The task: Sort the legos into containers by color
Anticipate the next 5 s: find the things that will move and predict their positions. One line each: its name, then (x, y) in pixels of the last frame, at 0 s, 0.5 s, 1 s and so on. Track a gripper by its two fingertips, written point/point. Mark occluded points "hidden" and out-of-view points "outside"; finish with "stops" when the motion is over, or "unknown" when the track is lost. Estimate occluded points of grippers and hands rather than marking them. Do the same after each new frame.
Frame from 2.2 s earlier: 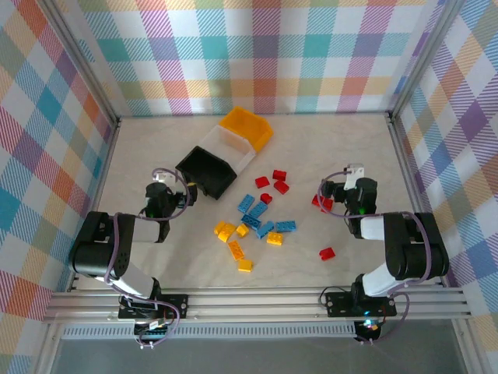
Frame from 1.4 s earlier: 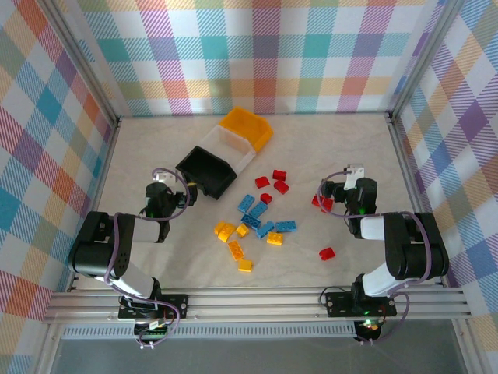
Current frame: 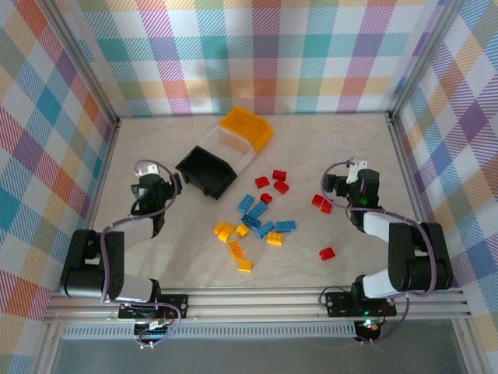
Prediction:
black bin: (206, 172) (206, 172) (206, 172) (206, 172) (206, 172) (207, 172) (211, 172) (217, 174) (223, 170) stops
white bin: (227, 150) (227, 150) (227, 150) (227, 150) (227, 150) (228, 150) (234, 152) (247, 162) (255, 161) stops
yellow bin: (247, 129) (247, 129) (247, 129) (247, 129) (247, 129) (248, 129) (257, 134) (278, 151) (286, 152) stops
red lego brick: (279, 175) (279, 175) (279, 175) (279, 175) (279, 175) (279, 175) (280, 176) (287, 179) (292, 182) stops
robot's left gripper: (144, 183)/(171, 176) (139, 183)/(164, 170) (157, 193)/(175, 174) (179, 186)/(196, 167) (186, 184)/(200, 171) (191, 183)/(202, 175) (196, 179)/(202, 177) (201, 180)/(207, 179) (208, 178)/(217, 176) (207, 179)/(223, 175) (200, 171)/(220, 166)
robot's right gripper: (330, 174)/(356, 175) (326, 175)/(352, 176) (304, 186)/(329, 185) (293, 196)/(317, 194) (292, 198)/(315, 195) (291, 199)/(315, 196) (291, 198)/(315, 196) (290, 198)/(314, 197) (296, 201)/(322, 202) (304, 220)/(331, 224) (306, 226)/(332, 232)

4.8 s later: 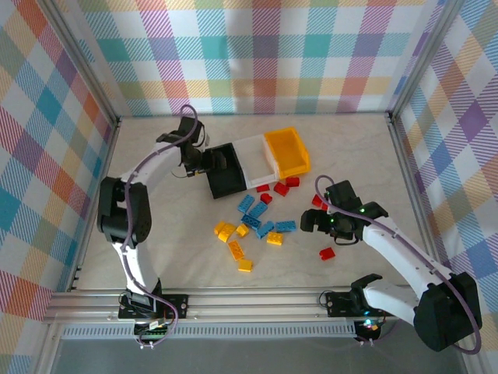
red lego brick: (327, 253) (327, 253) (327, 253) (325, 253) (321, 253) (318, 253) (315, 253) (312, 254) hidden hidden hidden
robot's left gripper: (204, 172)/(222, 168) (198, 182)/(217, 174) (195, 195)/(214, 186) (197, 199)/(216, 189) (196, 200)/(216, 191) (196, 203)/(217, 193) (199, 205)/(220, 195) (204, 208)/(225, 200) (203, 208)/(224, 200) (203, 208)/(224, 200) (199, 200)/(220, 193)
robot's right gripper: (305, 225)/(332, 230) (308, 229)/(335, 237) (313, 234)/(340, 244) (310, 243)/(337, 252) (301, 244)/(328, 252) (302, 244)/(324, 249) (301, 250)/(319, 254) (304, 253)/(318, 254) (307, 250)/(319, 251) (304, 240)/(317, 241) (293, 201)/(306, 202)

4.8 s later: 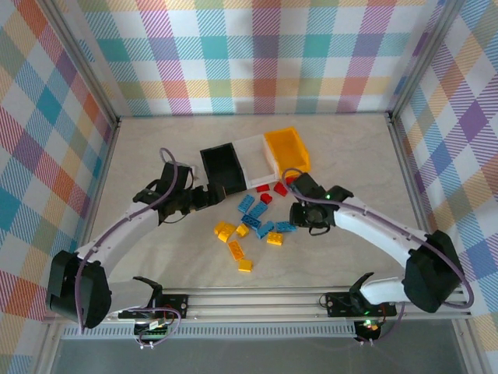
red lego brick: hidden hidden (317, 200) (317, 200) (317, 200) (317, 200) (317, 200) (317, 200) (317, 200) (317, 195) (317, 190)
robot's right gripper: (297, 218)/(309, 219) (290, 170)/(302, 172) (283, 147)/(294, 149) (277, 147)/(290, 150) (291, 157)/(307, 161) (322, 208)/(338, 214) (323, 208)/(338, 214) (322, 211)/(336, 216) (321, 210)/(336, 216) (322, 203)/(336, 208) (323, 194)/(339, 201)

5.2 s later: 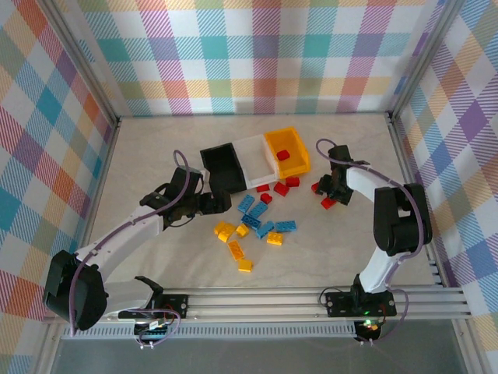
red lego brick: (328, 202) (330, 202) (331, 203) (328, 198) (308, 171) (292, 150) (288, 154) (285, 158) (283, 164) stops
robot's right gripper: (323, 192)/(338, 199) (324, 200)/(339, 206) (326, 201)/(337, 206) (330, 198)/(338, 201) (312, 163)/(320, 165) (288, 144)/(295, 146) (284, 143)/(291, 144) (283, 146)/(291, 147) (282, 149)/(292, 150) (310, 175)/(330, 179) (306, 184)/(324, 187)

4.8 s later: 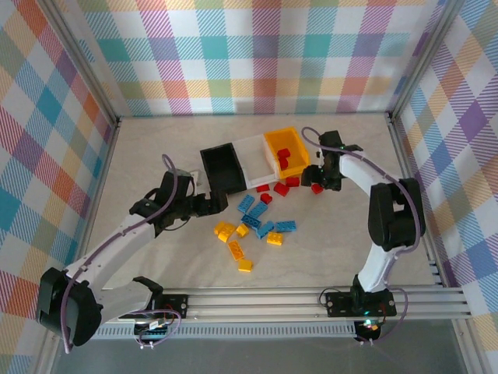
red lego brick: (317, 188) (317, 188) (317, 188) (317, 189) (315, 189) (315, 186) (307, 164) (291, 153) (292, 160) stops
robot's right gripper: (307, 184)/(326, 187) (307, 179)/(325, 182) (307, 184)/(323, 186) (307, 187)/(320, 189) (308, 188)/(319, 189) (311, 187)/(319, 188) (304, 163)/(312, 164) (284, 148)/(291, 149) (281, 152)/(292, 154) (285, 153)/(301, 154) (282, 205)/(300, 204)

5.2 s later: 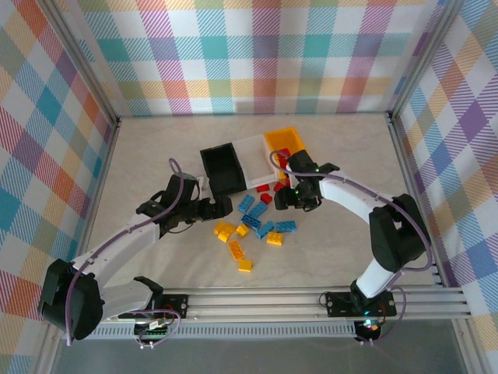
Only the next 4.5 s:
blue lego brick: (286, 226) (286, 226) (283, 227) (285, 227) (287, 224) (289, 222) hidden hidden hidden (289, 213)
robot's right gripper: (279, 206)/(296, 205) (279, 224)/(298, 222) (276, 225)/(296, 223) (282, 225)/(302, 223) (288, 221)/(310, 220) (283, 225)/(306, 224) (284, 225)/(305, 223) (282, 222)/(302, 218) (275, 212)/(294, 209) (281, 209)/(290, 207)

